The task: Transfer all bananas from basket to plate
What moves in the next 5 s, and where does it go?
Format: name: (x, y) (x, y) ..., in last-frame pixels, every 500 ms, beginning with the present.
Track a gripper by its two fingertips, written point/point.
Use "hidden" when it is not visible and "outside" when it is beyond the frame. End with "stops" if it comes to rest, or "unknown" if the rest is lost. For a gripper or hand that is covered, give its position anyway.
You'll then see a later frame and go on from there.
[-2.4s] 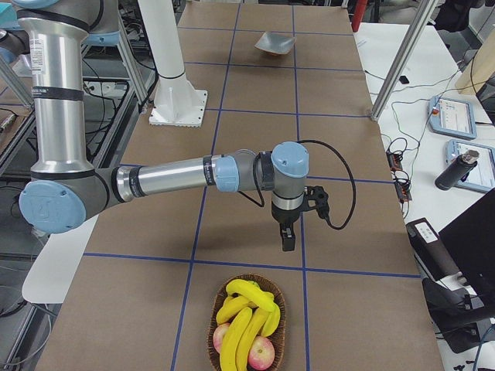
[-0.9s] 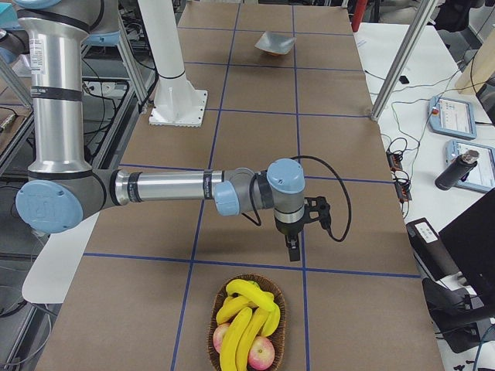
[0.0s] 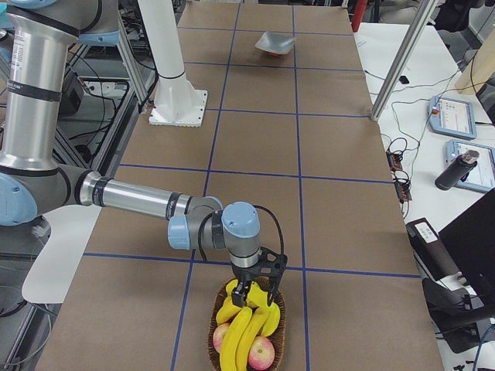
yellow banana: (251, 293) (251, 293) (251, 293) (251, 292) (251, 291) (248, 279) (258, 244) (277, 197) (296, 150) (302, 111) (291, 81)
robot's right gripper: (255, 278)/(245, 304) (267, 293)/(256, 318) (274, 296)/(263, 320) (269, 298)/(259, 318) (269, 298)/(264, 309) (267, 286)/(261, 298) (276, 253)/(271, 264) (304, 206)/(300, 216) (324, 153)/(321, 162) (321, 108)/(317, 116) (306, 83)/(303, 90)

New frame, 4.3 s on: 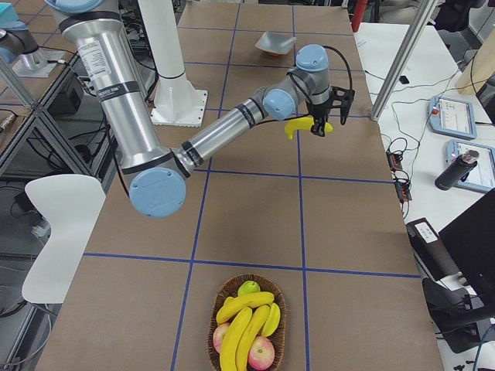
yellow banana: (306, 124) (296, 95) (288, 74) (281, 61) (274, 48) (271, 44) (269, 42) (267, 41) (266, 40) (263, 40) (261, 40)
robot's left gripper: outside outside (297, 2)/(290, 2) (292, 18)/(282, 16) (277, 34)/(265, 30) (264, 43)/(251, 37) (260, 45)/(246, 39) (257, 48)/(243, 41) (253, 50)/(239, 43) (248, 51)/(242, 48) (248, 51)/(243, 48)
robot's right gripper: (325, 127)/(322, 136) (312, 93)/(309, 101) (299, 71)/(296, 79) (286, 54)/(285, 63) (279, 45)/(278, 54) (277, 42)/(276, 51) (274, 41)/(274, 49) (272, 39)/(272, 48) (272, 38)/(272, 47) (272, 38)/(272, 46) (272, 33)/(272, 49)

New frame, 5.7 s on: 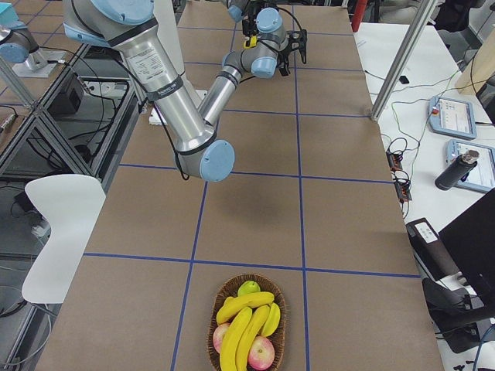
yellow banana: (257, 40) (264, 34) (271, 29) (274, 35) (276, 42) stops
robot's left gripper: (253, 51)/(247, 49) (260, 44)/(256, 43) (263, 39)/(261, 39) (268, 43)/(266, 45) (273, 45)/(270, 47) (279, 41)/(273, 46) (286, 31)/(280, 35) (288, 29)/(282, 33) stops
robot's right gripper: (288, 53)/(288, 73) (303, 88)/(303, 105) (304, 133)/(308, 151) (299, 177)/(307, 198) (297, 201)/(308, 223) (292, 226)/(304, 251) (279, 255)/(293, 282) (254, 281)/(266, 310) (241, 293)/(251, 321) (238, 296)/(240, 323) (232, 302)/(234, 329)

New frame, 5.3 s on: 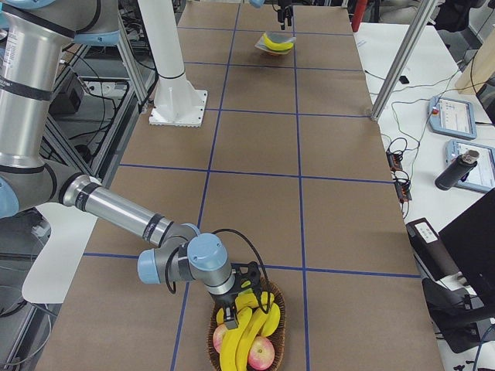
yellow banana: (243, 303) (243, 303) (243, 303) (243, 303) (243, 303) (245, 299) (248, 295) (251, 290) (268, 261) (287, 229) (306, 197)
robot's right gripper: (233, 298)/(236, 324) (233, 291)/(235, 316) (229, 293)/(233, 318) (225, 301)/(229, 322) (229, 301)/(234, 317) (231, 303)/(235, 317) (234, 301)/(238, 312) (239, 292)/(243, 302) (247, 284)/(251, 294) (268, 254)/(273, 264) (292, 208)/(300, 216)

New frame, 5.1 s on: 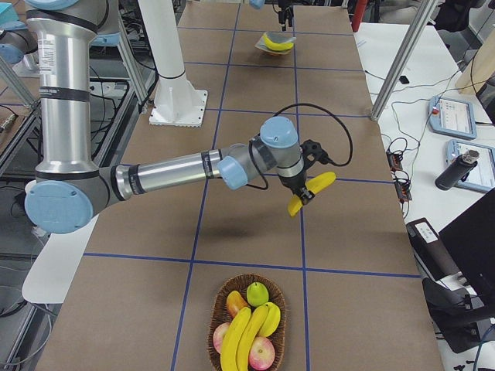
yellow banana: (311, 189) (315, 132) (307, 100) (297, 73) (284, 53) (277, 41) (276, 38) stops
robot's left gripper: (290, 29)/(284, 33) (297, 29)/(291, 32) (302, 28)/(299, 28) (296, 31)/(296, 27) (291, 34)/(293, 26) (284, 38)/(286, 28) (279, 43)/(280, 33) (279, 43)/(280, 37) (281, 42)/(282, 37) stops
robot's right gripper: (298, 192)/(306, 200) (306, 135)/(313, 141) (299, 103)/(305, 109) (287, 76)/(292, 82) (272, 54)/(277, 60) (266, 47)/(271, 54) (266, 45)/(270, 52) (266, 44)/(270, 50) (265, 40)/(270, 49) (265, 36)/(275, 52) (280, 49)/(289, 66)

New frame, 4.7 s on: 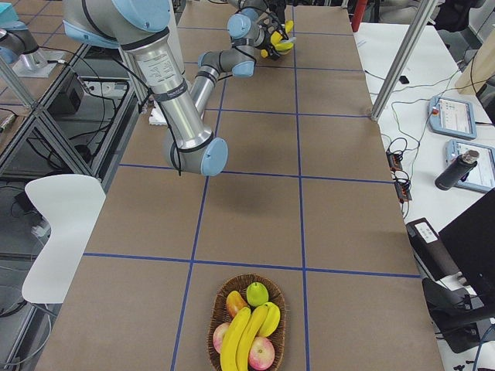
robot's left gripper: (283, 41)/(283, 37) (285, 43)/(286, 39) (285, 36)/(287, 34) (281, 32)/(282, 32) (276, 33)/(276, 34) (275, 34)/(275, 36) (280, 34)/(280, 37) (281, 31)/(282, 36) stops
robot's right gripper: (269, 39)/(278, 55) (289, 56)/(297, 74) (307, 82)/(316, 98) (312, 115)/(325, 130) (311, 132)/(325, 147) (311, 134)/(326, 149) (312, 136)/(326, 151) (310, 141)/(325, 156) (299, 177)/(318, 193) (276, 233)/(299, 250) (245, 293)/(269, 310)

